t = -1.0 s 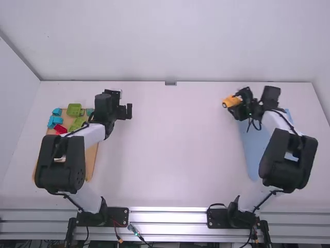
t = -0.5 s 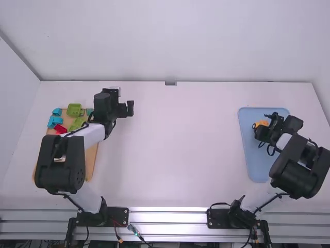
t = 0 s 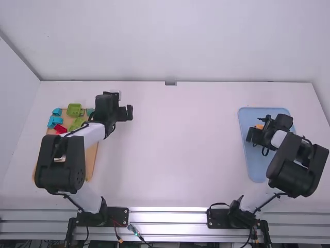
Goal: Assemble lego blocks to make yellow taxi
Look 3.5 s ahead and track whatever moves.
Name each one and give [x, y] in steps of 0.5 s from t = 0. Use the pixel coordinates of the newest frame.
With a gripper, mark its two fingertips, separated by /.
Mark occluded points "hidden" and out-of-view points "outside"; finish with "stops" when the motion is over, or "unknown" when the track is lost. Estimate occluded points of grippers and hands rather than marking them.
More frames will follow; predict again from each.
robot's left gripper: [114, 107]/[132, 107] [123, 88]/[143, 94] [105, 72]/[126, 75] [96, 78]/[112, 79] [99, 102]/[106, 102] [104, 125]/[104, 125] [106, 140]/[106, 140] [107, 144]/[107, 144]
robot's right gripper: [249, 135]/[268, 140] [250, 98]/[276, 98] [235, 77]/[260, 75] [242, 79]/[260, 79] [247, 102]/[255, 102] [245, 125]/[245, 125] [240, 137]/[240, 137] [237, 142]/[237, 142]

